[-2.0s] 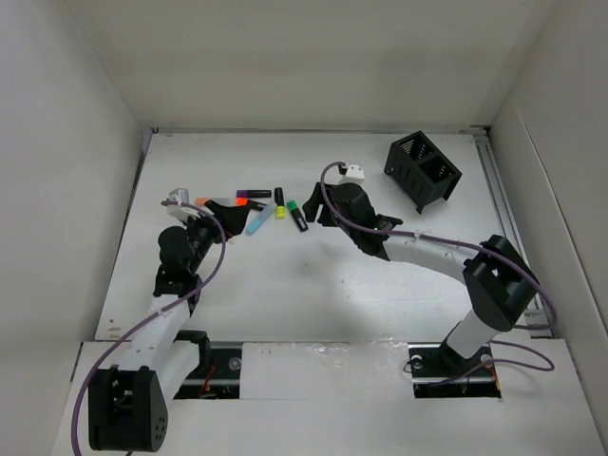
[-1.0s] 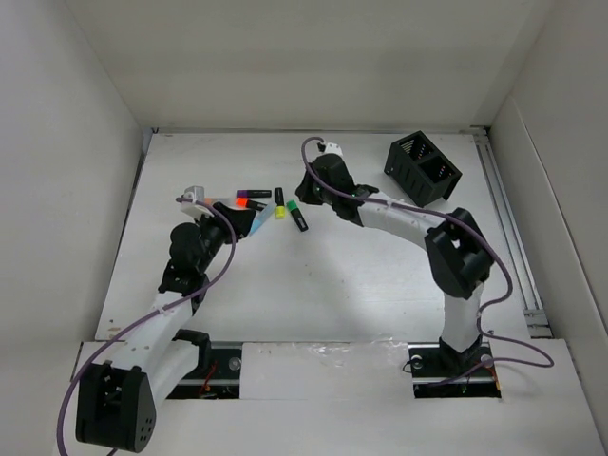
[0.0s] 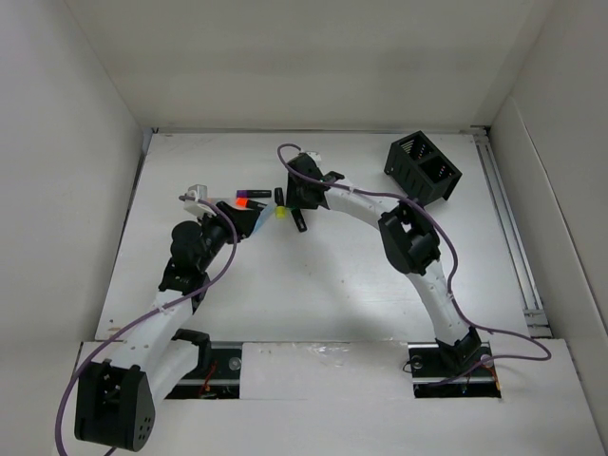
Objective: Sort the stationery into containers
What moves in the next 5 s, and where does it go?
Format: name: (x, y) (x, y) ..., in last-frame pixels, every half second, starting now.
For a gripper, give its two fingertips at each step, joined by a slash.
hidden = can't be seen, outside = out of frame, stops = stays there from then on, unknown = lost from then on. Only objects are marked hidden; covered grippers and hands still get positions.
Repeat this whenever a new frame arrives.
black highlighter with green cap: (297, 216) (304, 218) (310, 219) (363, 151) (420, 126) hidden hidden hidden hidden (421, 159) (421, 159)
robot's left gripper: (247, 213)/(258, 210) (247, 213)/(258, 211) (247, 213)/(258, 211) (255, 215)/(266, 213) (259, 212)/(270, 210) (257, 213)/(269, 210) (255, 213)/(267, 210) (254, 212)/(266, 209) (242, 214)/(255, 209) stops
robot's right gripper: (291, 204)/(303, 205) (303, 205)/(317, 206) (309, 206)/(316, 206) (371, 132)/(377, 136) (440, 108)/(444, 113) (450, 114)/(455, 119) (434, 125)/(439, 128) (430, 120)/(437, 125) (307, 139)/(307, 139) (275, 184)/(291, 183) (275, 194)/(291, 193)

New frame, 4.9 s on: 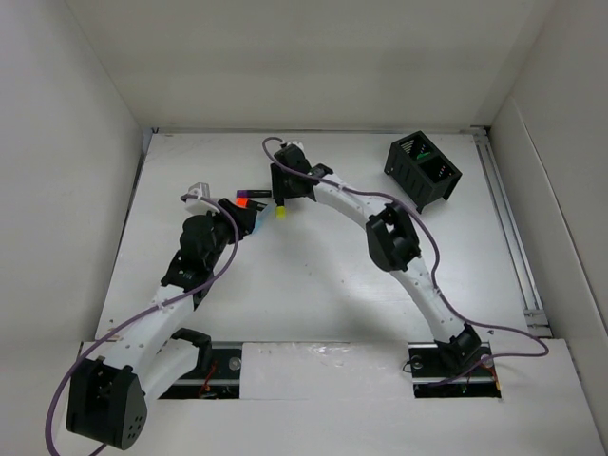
black highlighter with yellow cap: (279, 203) (284, 205) (324, 165) hidden hidden hidden hidden hidden hidden hidden hidden
robot's left gripper: (242, 215)/(254, 210) (245, 214)/(257, 209) (248, 215)/(259, 210) (249, 216)/(260, 211) (243, 218)/(255, 212) (240, 216)/(254, 210) (237, 218)/(254, 210) (235, 217)/(249, 209) (229, 216)/(239, 209) (226, 214)/(234, 208) (228, 207)/(236, 201)
robot's right gripper: (277, 194)/(292, 192) (282, 197)/(288, 197) (314, 171)/(320, 172) (449, 98)/(453, 103) (438, 117)/(443, 121) (429, 128)/(434, 132) (419, 133)/(430, 141) (386, 135)/(386, 135) (318, 188)/(318, 188) (312, 199)/(312, 199) (313, 199)/(313, 199)

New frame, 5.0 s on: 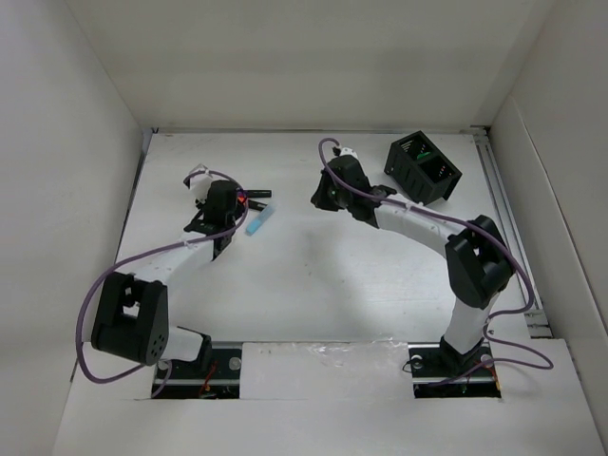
black highlighter with orange cap: (251, 204) hidden hidden hidden hidden hidden hidden hidden hidden hidden (267, 197)
robot's left gripper: (228, 207)/(236, 201) (239, 209)/(247, 203) (261, 210)/(271, 205) (254, 219)/(266, 212) (257, 211)/(270, 204) (254, 209)/(268, 201) (252, 209)/(267, 200) (251, 221)/(258, 218) (242, 227)/(260, 219) (248, 221)/(255, 218) (264, 214)/(271, 211)
robot's right gripper: (313, 199)/(313, 199) (315, 197)/(318, 198) (316, 196)/(320, 197) (319, 198)/(323, 198) stops

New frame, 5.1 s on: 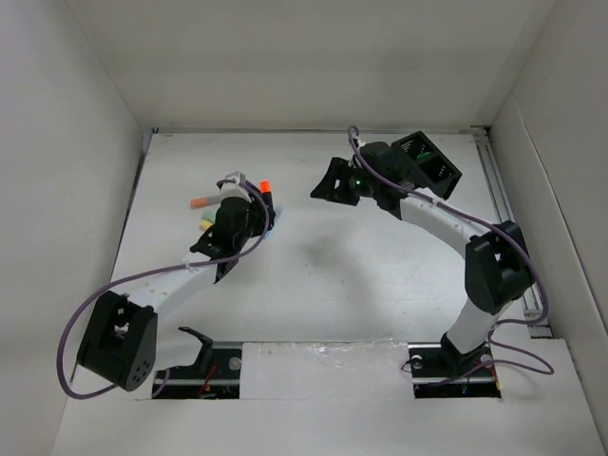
black highlighter with orange cap: (267, 197) (296, 205) (304, 208) (322, 197) (426, 132) (426, 131) (414, 146) (407, 155) hidden (407, 155) hidden
robot's left gripper: (266, 214)/(273, 212) (290, 220)/(296, 221) (297, 225)/(303, 227) (286, 218)/(306, 222) (272, 224)/(293, 222) (266, 221)/(288, 218) (257, 221)/(281, 215) (254, 207)/(277, 196) (259, 200)/(277, 190) (260, 199)/(268, 194) (253, 211)/(260, 207)
robot's right gripper: (311, 195)/(325, 198) (298, 199)/(312, 203) (299, 204)/(302, 205) (319, 185)/(322, 187) (440, 122)/(442, 125) (441, 125)/(443, 128) (427, 123)/(438, 136) (401, 146)/(401, 146) (385, 148)/(394, 157) (381, 150)/(389, 159) (367, 156)/(378, 166)

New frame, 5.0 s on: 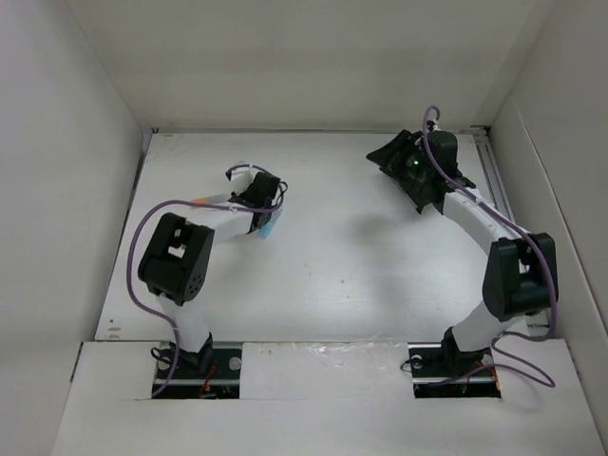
black highlighter with purple cap: hidden (286, 199) (303, 206) (309, 205) (373, 161) (424, 126) (422, 137) (413, 152) hidden hidden (414, 152)
robot's left gripper: (253, 211)/(260, 207) (282, 210)/(290, 209) (298, 214)/(305, 215) (294, 212)/(310, 215) (279, 206)/(298, 206) (272, 210)/(292, 208) (263, 212)/(286, 208) (259, 217)/(283, 213) (260, 220)/(283, 218) (265, 223)/(274, 222) (274, 223)/(281, 223)
robot's right gripper: (367, 156)/(378, 166) (302, 178)/(317, 181) (298, 197)/(312, 199) (305, 193)/(307, 194) (378, 148)/(381, 150) (439, 112)/(442, 116) (437, 121)/(441, 125) (420, 128)/(432, 140) (384, 170)/(388, 173) (372, 179)/(383, 188) (351, 192)/(366, 202)

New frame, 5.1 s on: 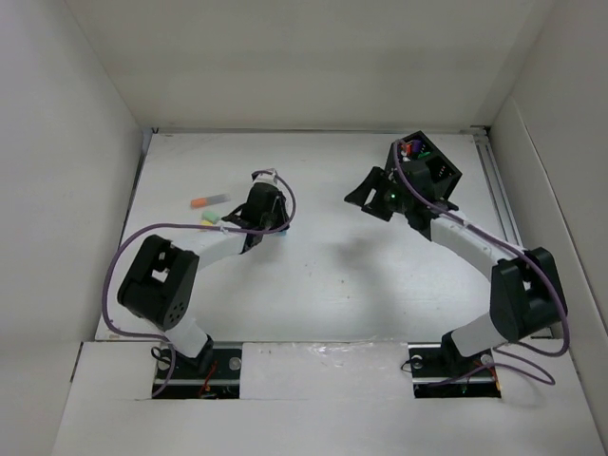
light blue translucent highlighter: (283, 219) (303, 219) (313, 220) (356, 195) (441, 150) (445, 164) hidden hidden hidden hidden hidden
robot's left gripper: (281, 220)/(289, 219) (305, 219)/(311, 220) (311, 221)/(317, 222) (302, 214)/(318, 218) (285, 209)/(304, 210) (269, 205)/(288, 202) (252, 210)/(271, 203) (221, 232)/(233, 221) (222, 240)/(233, 229) stops
robot's right gripper: (345, 198)/(360, 207) (311, 202)/(327, 207) (316, 208)/(319, 209) (340, 188)/(342, 189) (468, 129)/(469, 131) (463, 152)/(465, 154) (437, 144)/(451, 159) (374, 176)/(379, 180) (363, 185)/(373, 192) stops

